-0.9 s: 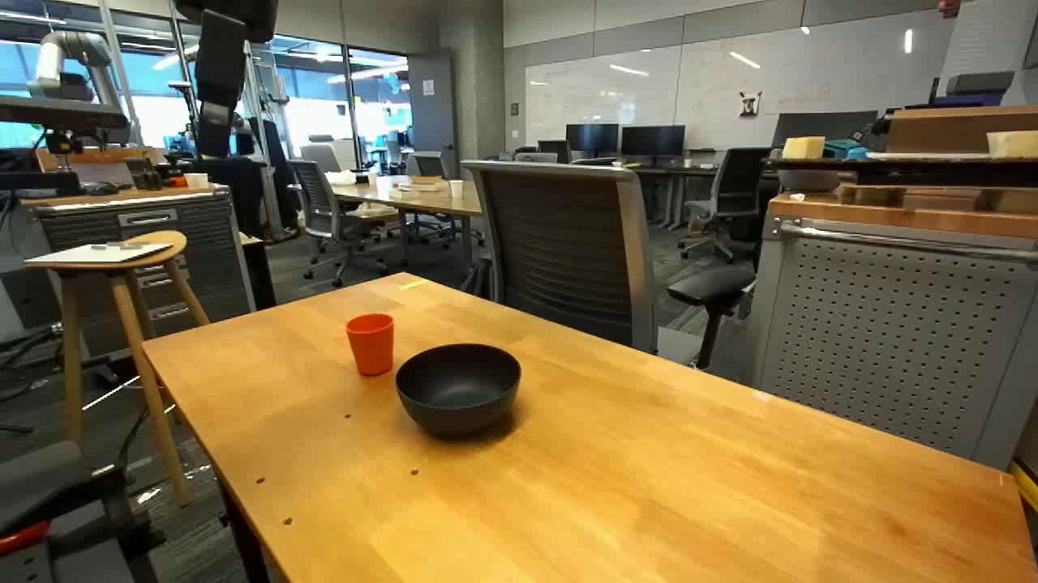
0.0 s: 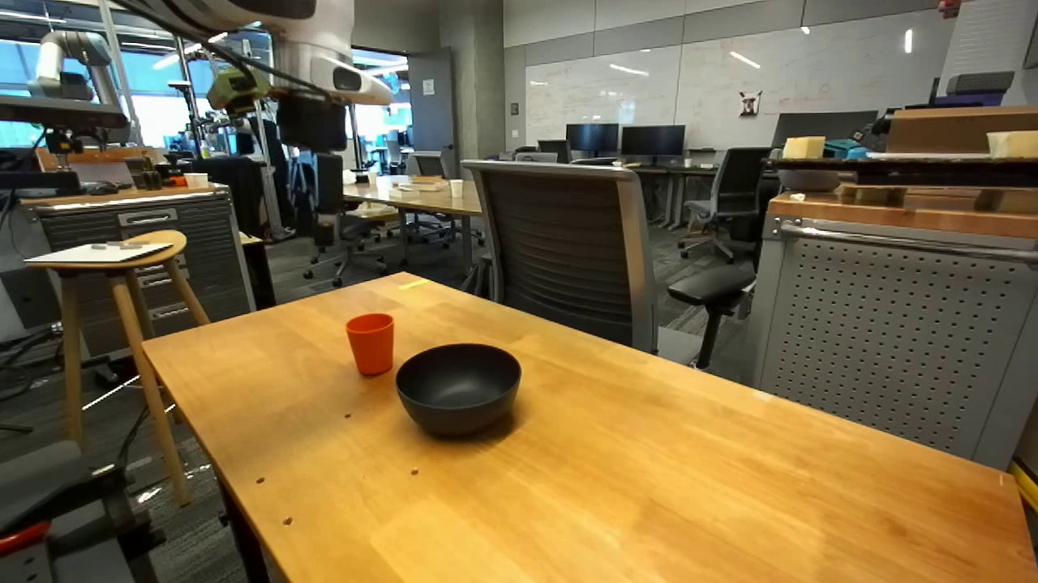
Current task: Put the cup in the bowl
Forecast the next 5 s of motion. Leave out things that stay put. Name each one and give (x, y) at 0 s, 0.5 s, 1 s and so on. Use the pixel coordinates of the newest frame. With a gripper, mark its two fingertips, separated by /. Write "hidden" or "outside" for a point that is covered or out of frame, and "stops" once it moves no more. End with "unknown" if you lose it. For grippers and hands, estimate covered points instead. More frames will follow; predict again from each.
orange cup: (371, 345) (371, 345) (371, 345) (371, 345) (379, 336) (401, 302) (426, 326) (422, 368) (438, 377) stops
gripper: (325, 245)/(307, 238) (361, 299)/(341, 292) (388, 331)/(367, 323) (387, 351)/(378, 346) (384, 348)/(383, 347) (412, 289)/(411, 289) (427, 332)/(427, 331) (420, 375)/(420, 374) (453, 382)/(450, 375) (472, 332)/(463, 317) (395, 282)/(384, 265)

